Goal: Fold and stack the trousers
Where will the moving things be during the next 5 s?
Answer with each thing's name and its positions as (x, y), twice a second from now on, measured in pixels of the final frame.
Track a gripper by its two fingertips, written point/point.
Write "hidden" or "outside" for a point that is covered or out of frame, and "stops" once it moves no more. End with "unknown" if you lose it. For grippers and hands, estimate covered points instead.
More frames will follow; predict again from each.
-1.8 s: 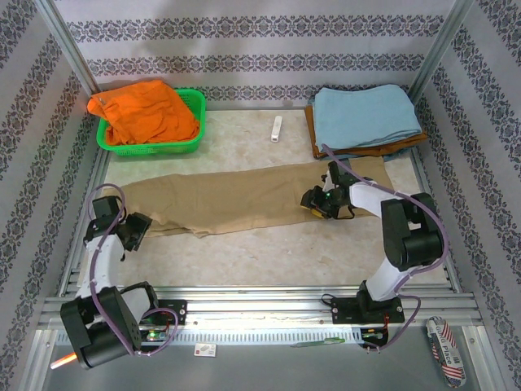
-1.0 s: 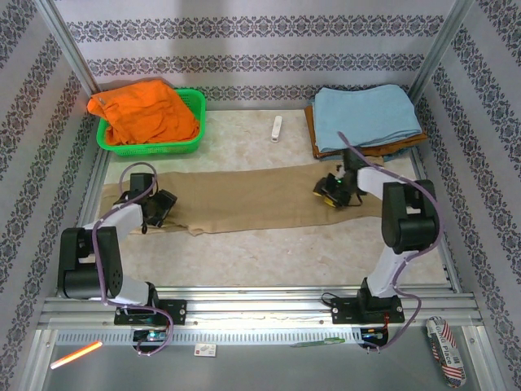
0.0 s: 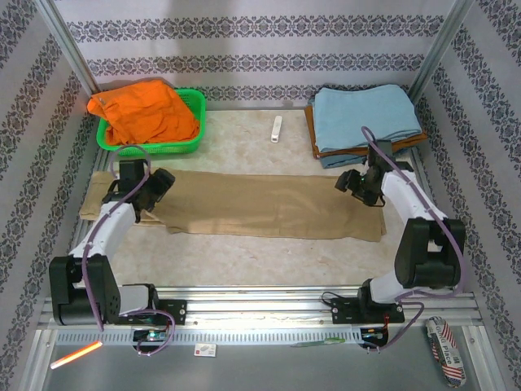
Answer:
tan trousers: (234, 204) (233, 203) (230, 200) (228, 198) (234, 198) (234, 198) (219, 199) (204, 200) (199, 200) stops
robot's left gripper: (156, 196)/(169, 180) (181, 215)/(197, 202) (176, 201)/(189, 187) (177, 201)/(190, 187) (193, 205)/(207, 193) (192, 215)/(212, 202) (165, 218)/(185, 202) (162, 230)/(182, 214) (162, 230)/(182, 214) (151, 209)/(173, 191) (202, 195)/(223, 194)
robot's right gripper: (341, 189)/(356, 198) (366, 195)/(384, 206) (359, 204)/(376, 214) (364, 211)/(364, 211) (377, 191)/(377, 191) (329, 169)/(329, 169) (261, 171)/(262, 171) (222, 179)/(222, 179) (206, 184)/(212, 186) (204, 170)/(219, 174) (258, 202)/(270, 206)

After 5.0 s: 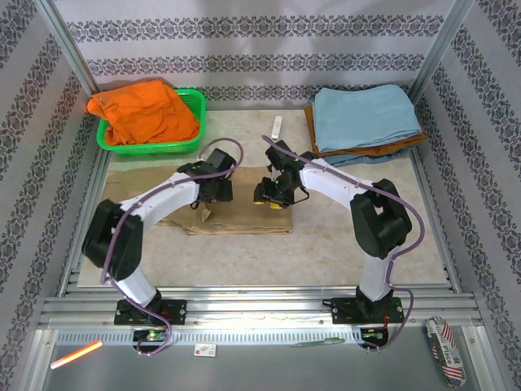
tan trousers: (198, 200) (196, 203) (194, 205) (192, 207) (192, 207) (192, 207) (192, 206) (192, 206) (192, 206) (201, 206) (247, 208)
robot's left gripper: (202, 194)/(223, 193) (193, 222)/(194, 222) (183, 230)/(188, 230) (172, 211)/(190, 208) (210, 198)/(223, 203) (217, 202)/(217, 202) (197, 171)/(197, 172) (159, 178)/(182, 175) (167, 229)/(188, 223) (173, 225)/(191, 218) (207, 235)/(229, 228)
robot's right gripper: (258, 202)/(270, 205) (263, 207)/(273, 210) (265, 213)/(274, 216) (268, 215)/(277, 218) (281, 213)/(292, 217) (287, 214)/(298, 218) (287, 216)/(298, 220) (285, 221)/(298, 225) (276, 217)/(285, 222) (277, 215)/(277, 215) (333, 217)/(333, 217)

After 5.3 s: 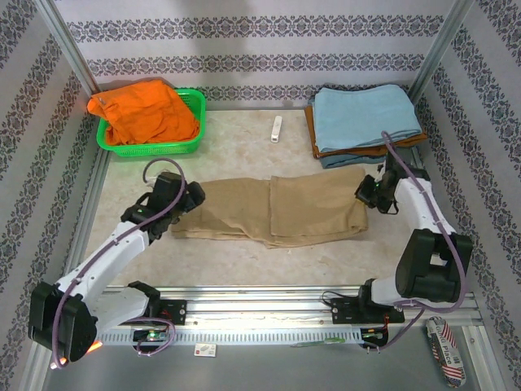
tan trousers: (275, 209) (281, 204) (258, 206) (247, 207) (243, 207) (242, 207) (242, 207) (247, 206) (252, 205) stops
robot's left gripper: (175, 205)/(198, 192) (180, 227)/(199, 218) (195, 227)/(195, 227) (195, 228)/(195, 228) (181, 229)/(191, 224) (179, 206)/(192, 201) (194, 229)/(203, 225) (197, 222)/(207, 218) (206, 227)/(220, 222) (190, 230)/(210, 221) (188, 234)/(209, 225)
robot's right gripper: (360, 199)/(360, 199) (346, 166)/(346, 166) (251, 171)/(251, 171) (210, 194)/(211, 194) (193, 190)/(205, 188) (248, 189)/(260, 189) (272, 237)/(277, 238) (296, 190)/(306, 194) (322, 178)/(329, 184) (329, 155)/(333, 160) (329, 161)/(329, 161)

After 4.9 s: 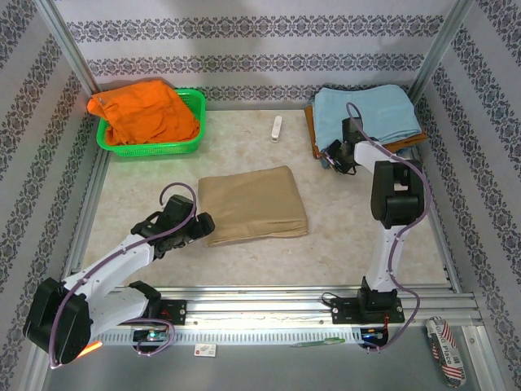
tan trousers: (252, 205) (252, 205) (252, 205) (252, 205) (251, 206) (248, 207) (248, 207) (250, 206) (251, 206) (253, 206) (257, 191)
stack of folded blue and brown trousers: (364, 125) (357, 134) (350, 143) stops
robot's left gripper: (188, 234)/(209, 224) (186, 233)/(207, 223) (188, 233)/(210, 224) (191, 231)/(214, 220) (193, 232)/(213, 223) (193, 235)/(211, 226) (193, 235)/(211, 225) (213, 219)/(234, 214) (206, 222)/(228, 218) (221, 219)/(224, 218) (224, 200)/(227, 200)
robot's right gripper: (326, 159)/(331, 163) (330, 171)/(330, 171) (302, 180)/(313, 187) (288, 195)/(302, 200) (281, 203)/(289, 207) (282, 204)/(288, 207) (283, 206)/(288, 209) (284, 207)/(289, 209) (284, 207)/(290, 209) (285, 212)/(286, 212) (288, 187)/(288, 187)

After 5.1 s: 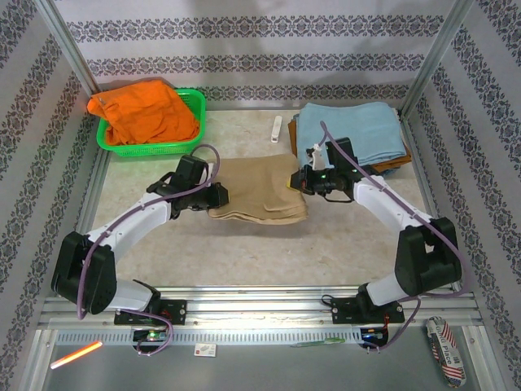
tan trousers: (258, 189) (280, 148) (333, 120) (340, 125) (345, 133) (346, 135) (346, 135) (346, 135) (351, 131) (364, 124) (367, 122)
stack of folded blue and brown trousers: (350, 143) (350, 143) (350, 143) (350, 143) (350, 143) (350, 143) (350, 143) (350, 143) (355, 139) (367, 131) (370, 130)
robot's left gripper: (224, 199)/(227, 198) (239, 163)/(242, 163) (295, 129)/(298, 129) (313, 139)/(315, 140) (299, 149)/(321, 150) (262, 147)/(288, 147) (219, 206)/(243, 204) (200, 201)/(224, 199) (189, 215)/(211, 210) (190, 215)/(215, 210) (192, 202)/(219, 199)
robot's right gripper: (289, 185)/(289, 185) (314, 148)/(315, 148) (369, 112)/(369, 113) (385, 117)/(386, 117) (388, 120)/(401, 130) (392, 121)/(399, 126) (363, 146)/(363, 146) (303, 148)/(314, 156) (293, 168)/(305, 173) (312, 151)/(323, 157) (312, 158)/(324, 163)

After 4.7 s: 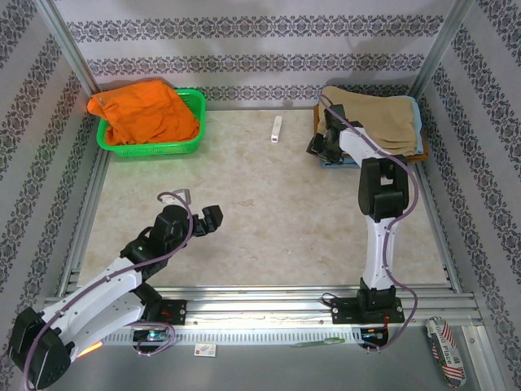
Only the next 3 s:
robot's left gripper: (192, 214)/(217, 209) (180, 188)/(209, 184) (158, 200)/(191, 199) (148, 195)/(180, 195) (150, 193)/(180, 192) (147, 181)/(177, 179) (146, 179)/(174, 177)
robot's right gripper: (313, 152)/(324, 158) (302, 155)/(323, 161) (304, 176)/(331, 171) (341, 179)/(369, 182) (341, 181)/(369, 183) (341, 183)/(368, 185) (335, 179)/(362, 178)

